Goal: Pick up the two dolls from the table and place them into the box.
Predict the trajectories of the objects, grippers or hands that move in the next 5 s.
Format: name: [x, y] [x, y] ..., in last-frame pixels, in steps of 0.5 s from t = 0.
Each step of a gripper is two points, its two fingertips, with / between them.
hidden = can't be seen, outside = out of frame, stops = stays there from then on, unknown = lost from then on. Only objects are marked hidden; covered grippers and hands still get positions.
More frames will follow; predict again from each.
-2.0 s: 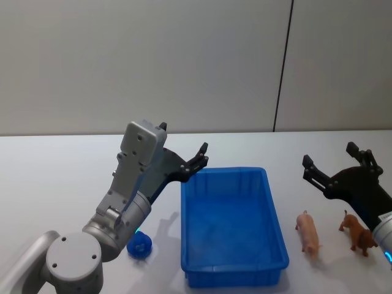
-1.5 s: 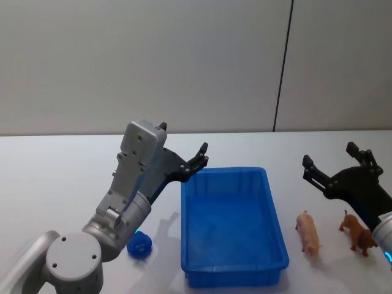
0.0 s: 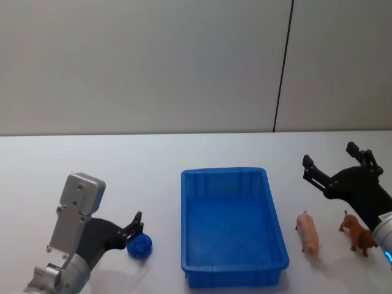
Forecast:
blue round toy: [140, 245] [140, 245] [140, 245] [140, 245] [140, 245] [140, 245] [140, 245] [140, 245] [140, 245] [140, 238] [140, 230]
robot's left gripper: [97, 200]/[137, 213] [92, 215]/[130, 227] [95, 226]/[132, 237] [101, 228]/[137, 239] [117, 219]/[152, 232] [121, 219]/[155, 234] [123, 221]/[157, 236] [123, 230]/[157, 243] [122, 232]/[156, 245] [129, 235]/[149, 243] [131, 222]/[147, 227]

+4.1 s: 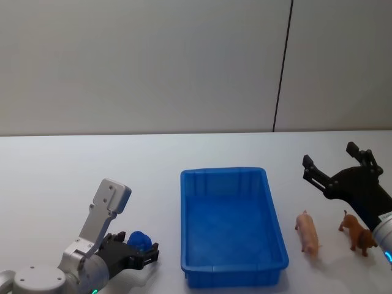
blue round toy: [140, 245] [140, 237] [145, 227] [171, 210] [197, 193] [220, 185] [231, 208] [242, 214] [238, 219] stops
robot's left gripper: [123, 233]/[155, 245] [129, 235]/[149, 243] [131, 216]/[148, 221] [153, 176]/[166, 181] [185, 163]/[194, 167] [216, 174]/[224, 180] [221, 174]/[242, 189] [201, 152]/[231, 170] [167, 139]/[201, 153] [123, 143]/[161, 151] [90, 150]/[131, 155]
robot's right gripper: [306, 161]/[347, 148] [306, 161]/[347, 148] [306, 161]/[347, 148] [306, 161]/[347, 148] [306, 161]/[347, 148] [306, 161]/[347, 148] [306, 161]/[347, 148] [306, 161]/[347, 148] [306, 161]/[347, 148] [310, 160]/[351, 147] [342, 169]/[386, 157]

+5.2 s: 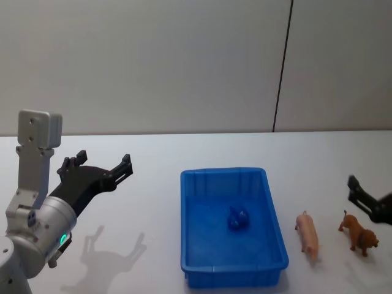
brown toy lion: [359, 233] [359, 233] [359, 233] [359, 233] [359, 233] [359, 233] [359, 233] [358, 232] [358, 226] [347, 197] [318, 165]
robot's left gripper: [84, 152]/[125, 156] [77, 154]/[119, 158] stops
robot's right gripper: [352, 183]/outside [380, 220]/outside outside [375, 243]/outside [363, 248]/outside [352, 246]/[390, 234] [348, 248]/[380, 237] [353, 246]/[370, 240] [354, 242]/[370, 237] [345, 211]/[361, 204] [315, 177]/[330, 169]

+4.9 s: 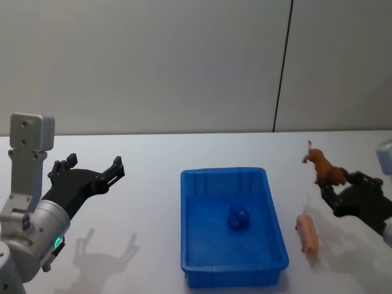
blue round toy: [238, 219] [238, 219] [242, 218] [246, 218] stops
brown toy lion: [326, 168] [287, 151] [263, 190] [239, 228] [229, 244] stops
robot's right gripper: [322, 183]/[337, 175] [286, 167]/[300, 157] [258, 176]/[272, 165] [242, 186]/[268, 164] [247, 185]/[275, 162] [281, 185]/[313, 166] [308, 199]/[344, 183] [324, 214]/[362, 202] [322, 224]/[359, 216] [311, 228]/[346, 219] [301, 235]/[335, 224]

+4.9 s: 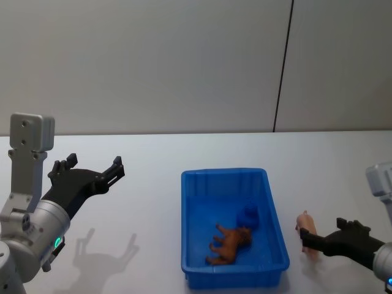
pink toy pig: [308, 235] [308, 235] [308, 235] [308, 233] [308, 226] [308, 219] [297, 206] [284, 192] [270, 177] [254, 211] [252, 239]
robot's right gripper: [303, 234]/[338, 223] [293, 238]/[326, 226] [291, 242]/[323, 230] [290, 242]/[318, 231] [297, 239]/[310, 234] [300, 229]/[312, 225] [299, 193]/[311, 188] [278, 164]/[290, 156] [263, 176]/[274, 168] [258, 206]/[271, 196] [252, 221]/[276, 202]

